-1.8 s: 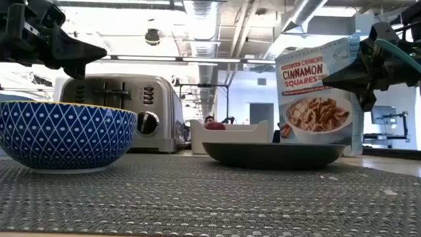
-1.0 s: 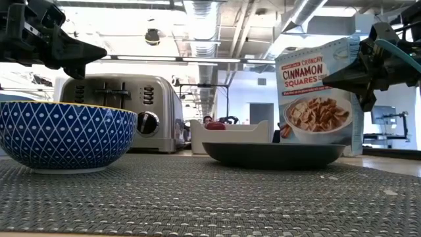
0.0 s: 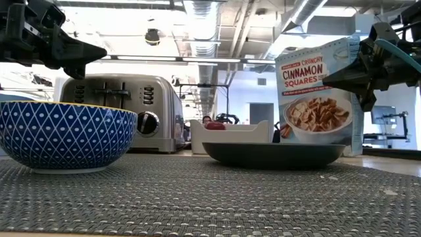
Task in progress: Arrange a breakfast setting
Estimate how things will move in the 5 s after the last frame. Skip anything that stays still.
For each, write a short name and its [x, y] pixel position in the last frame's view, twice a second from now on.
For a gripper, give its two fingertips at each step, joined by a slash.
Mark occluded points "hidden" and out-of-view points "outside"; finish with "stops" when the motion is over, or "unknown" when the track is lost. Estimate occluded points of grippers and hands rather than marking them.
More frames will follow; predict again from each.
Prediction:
robot's left gripper: [105, 53]/[105, 53] [106, 50]/[106, 50] [110, 20]/[110, 20] [137, 27]/[137, 27] [176, 24]/[176, 24] [186, 27]/[186, 27] [185, 3]/[185, 3] [141, 31]/[141, 31] [115, 37]/[115, 37] [106, 27]/[106, 27] [97, 15]/[98, 12]

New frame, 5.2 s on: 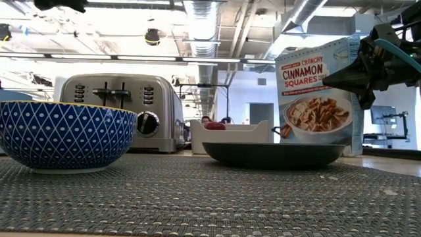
light blue cup: [4, 122] [4, 122] [4, 122] [4, 122] [4, 122] [18, 115] [31, 108] [45, 100] [18, 111] [10, 122] [10, 122]
robot's left gripper: [83, 13]/[85, 5] [38, 43]/[42, 37] [13, 69]/[18, 66] outside/[0, 88] outside/[1, 100] [10, 97]/[10, 97] [34, 94]/[34, 94] [44, 82]/[44, 81] [11, 90]/[11, 90] [3, 98]/[3, 98] [7, 86]/[2, 83]

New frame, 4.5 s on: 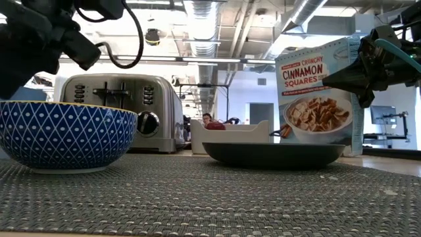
cinnamon squares cereal bag: [319, 99] [319, 99] [319, 99] [319, 99] [319, 99] [319, 99] [319, 99] [319, 99] [319, 99] [319, 99] [315, 89]
robot's left gripper: [3, 98]/[3, 98] [7, 86]/[2, 83] [156, 38]/[155, 33] [203, 33]/[202, 28] [206, 39]/[205, 35] stops
robot's right gripper: [323, 83]/[323, 85] [323, 83]/[323, 85] [322, 74]/[322, 76] [329, 36]/[329, 36] [360, 3]/[360, 4] [371, 40]/[373, 45] [357, 44]/[363, 48] [351, 49]/[357, 51] [345, 50]/[354, 49] [335, 55]/[342, 54] [336, 62]/[336, 61]

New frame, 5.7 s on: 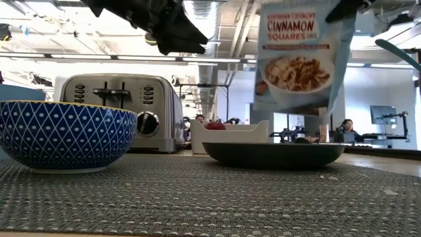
cinnamon squares cereal bag: [302, 56] [287, 43] [264, 34] [251, 29] [248, 25] [235, 9] [221, 4] [213, 4] [211, 3] [214, 2] [220, 1]
robot's left gripper: [205, 50]/[208, 42] [212, 24]/[218, 14] [215, 15]/[220, 5] [217, 18]/[217, 16] [217, 8]/[217, 8] outside outside outside outside outside outside
robot's right gripper: [327, 20]/[327, 20] outside outside outside outside outside outside/[304, 8] [276, 1]/[276, 11] outside/[269, 1] outside outside

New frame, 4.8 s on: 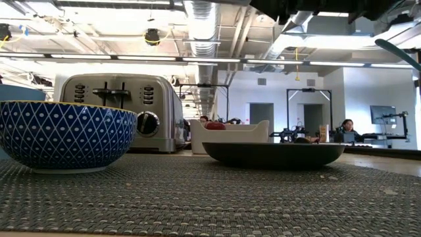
cinnamon squares cereal bag: [220, 1] hidden hidden hidden hidden [234, 7] [234, 7] [234, 7] [232, 5] hidden hidden
robot's left gripper: outside outside outside outside outside outside outside [210, 1]/[210, 0] outside outside outside
robot's right gripper: outside outside/[251, 1] outside outside outside outside outside/[263, 1] outside/[261, 2] outside outside/[277, 1] outside

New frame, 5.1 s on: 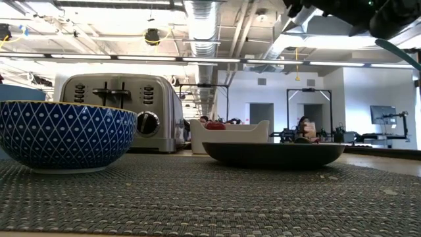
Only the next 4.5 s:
cinnamon squares cereal bag: hidden hidden [210, 1] [210, 1] [210, 1] [209, 1] [208, 1] [224, 3] [246, 6] [263, 8]

